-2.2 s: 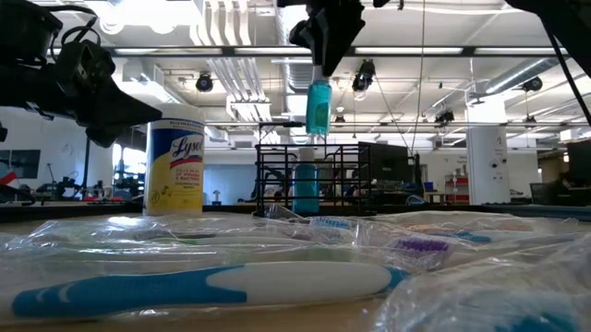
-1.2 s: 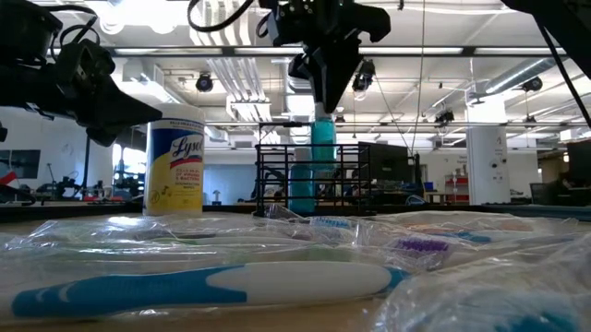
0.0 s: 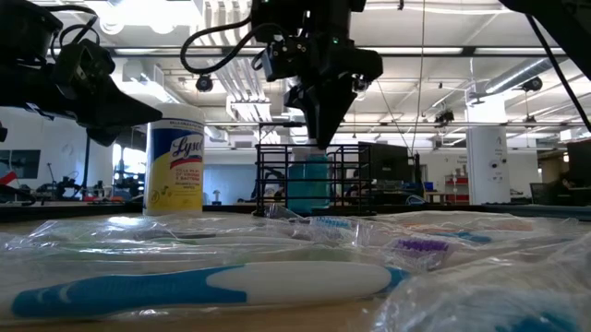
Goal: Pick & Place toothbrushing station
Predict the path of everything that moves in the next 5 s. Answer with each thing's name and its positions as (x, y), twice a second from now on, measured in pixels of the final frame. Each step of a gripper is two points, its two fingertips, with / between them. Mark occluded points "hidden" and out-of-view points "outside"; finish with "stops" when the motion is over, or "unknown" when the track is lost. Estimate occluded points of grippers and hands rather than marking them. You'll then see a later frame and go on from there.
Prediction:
robot's left gripper: (156, 124)/(156, 123) (156, 125)/(156, 124) (156, 125)/(156, 124) (156, 126)/(155, 125) (155, 127)/(155, 127) (155, 125)/(155, 124) (150, 72)/(150, 72) (146, 79)/(146, 79) stops
robot's right gripper: (320, 148)/(315, 150) (327, 159)/(322, 160) (318, 145)/(309, 148) (331, 99)/(323, 104) outside (402, 19)/(399, 25) (430, 38)/(430, 38) (443, 57)/(443, 57) (443, 68)/(443, 68) (441, 69)/(441, 69) (412, 64)/(412, 64)

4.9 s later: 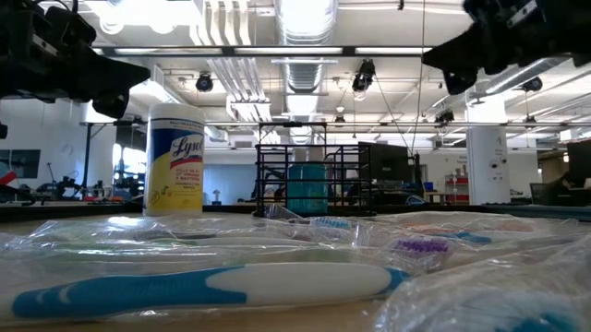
wrapped orange toothbrush: (448, 226) (448, 226) (448, 226) (448, 226) (447, 226) (441, 208) (422, 117) (402, 25) (388, 13) (376, 21) (350, 67)
robot's left gripper: (147, 83)/(146, 83) (149, 85)/(148, 84) (150, 86)/(149, 86) (149, 88)/(148, 87) (148, 94)/(148, 93) (148, 97)/(147, 96) (147, 100)/(147, 99) stops
robot's right gripper: (420, 59)/(420, 59) (414, 114)/(414, 114) (417, 153)/(416, 155) (406, 179)/(397, 183) (403, 234)/(393, 231) (400, 223)/(398, 222) (344, 80)/(344, 80) outside outside (394, 9)/(394, 9) (349, 58)/(349, 58)

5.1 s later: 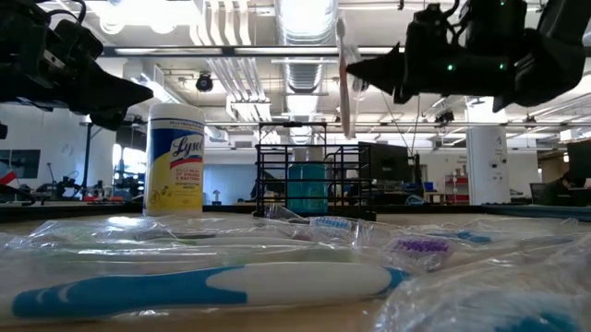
wrapped orange toothbrush: (344, 78) (338, 113) (339, 127) (340, 141) (342, 155) stops
robot's left gripper: (148, 104)/(147, 103) (148, 106)/(147, 105) (148, 107)/(147, 106) (148, 107)/(147, 107) (148, 107)/(147, 107) (148, 107)/(147, 107) (148, 108)/(147, 108) (139, 116)/(139, 115) (169, 112)/(169, 111) (178, 106)/(177, 105) (177, 105)/(177, 104)
robot's right gripper: (347, 69)/(347, 69) (340, 105)/(340, 105) (339, 130)/(339, 130) (339, 132)/(339, 133) (340, 111)/(342, 116) (401, 29)/(396, 40) (437, 54)/(436, 55) (435, 61)/(435, 62) (433, 70)/(432, 71) (422, 65)/(422, 66) (440, 102)/(440, 102)

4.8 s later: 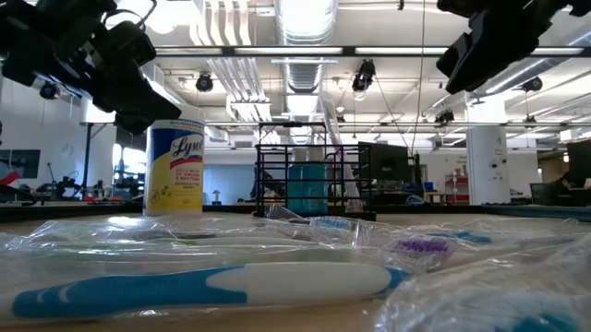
wrapped blue and white toothbrush: (436, 233) (436, 233) (436, 233) (429, 232) (411, 193) (379, 52) (348, 15) (308, 25) (283, 35) (280, 39) (281, 41)
robot's left gripper: (177, 105)/(177, 105) (185, 88)/(184, 87) (183, 91)/(183, 91) (183, 95)/(182, 94) (183, 95)/(182, 94) (184, 91)/(183, 90) (195, 52)/(195, 51) (208, 38)/(203, 29) (245, 13)/outside (268, 16)/outside (269, 10)/(266, 1)
robot's right gripper: (450, 91)/(450, 92) (458, 139)/(449, 146) (471, 205)/(440, 216) (486, 255)/(461, 254) (463, 234)/(460, 234) (385, 57)/(383, 59) (339, 9)/(338, 11) (305, 33)/(304, 34) (275, 45)/(275, 46) (277, 51)/(277, 52) (277, 50)/(277, 51)

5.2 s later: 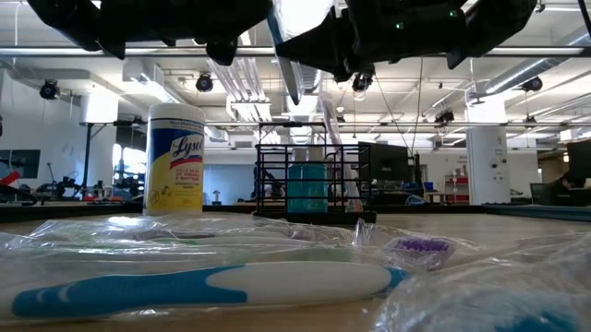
wrapped blue and white toothbrush: (281, 41) (239, 48) (197, 55) (164, 65) (156, 52) (159, 45) (218, 34) (258, 94) (268, 121) (274, 139) (275, 145)
robot's left gripper: (267, 5)/(267, 4) outside (187, 19)/(186, 18) (159, 43)/(159, 42) (148, 56)/(147, 56) (159, 37)/(158, 36) (217, 25)/(217, 25) (253, 71)/(253, 70) (266, 95)/(266, 94) (276, 127)/(276, 126) (277, 131)/(277, 128)
robot's right gripper: (277, 51)/(277, 52) (278, 50)/(280, 56) (336, 22)/(334, 28) (416, 20)/(416, 20) (437, 29)/(436, 29) stops

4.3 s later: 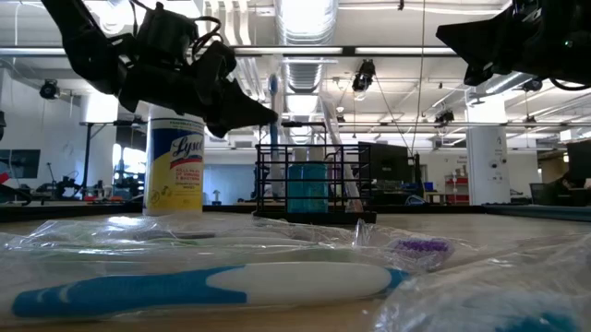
wrapped blue and white toothbrush: (274, 136) (275, 143) (275, 149) (270, 151) stops
robot's left gripper: (273, 114)/(273, 114) (277, 131)/(278, 130) (276, 125)/(277, 119) (252, 110)/(252, 102) (197, 68)/(186, 55) (154, 49)/(153, 48) (144, 62)/(144, 62) (143, 81)/(143, 81) (144, 82)/(144, 82) stops
robot's right gripper: (436, 31)/(436, 31) (436, 32)/(436, 32) (436, 32)/(436, 32) (435, 33)/(435, 33) (435, 33)/(435, 33) (435, 34)/(435, 34) (434, 37)/(434, 37) (434, 39)/(434, 39) (433, 43)/(433, 43) (405, 42)/(405, 42) (438, 36)/(438, 37)

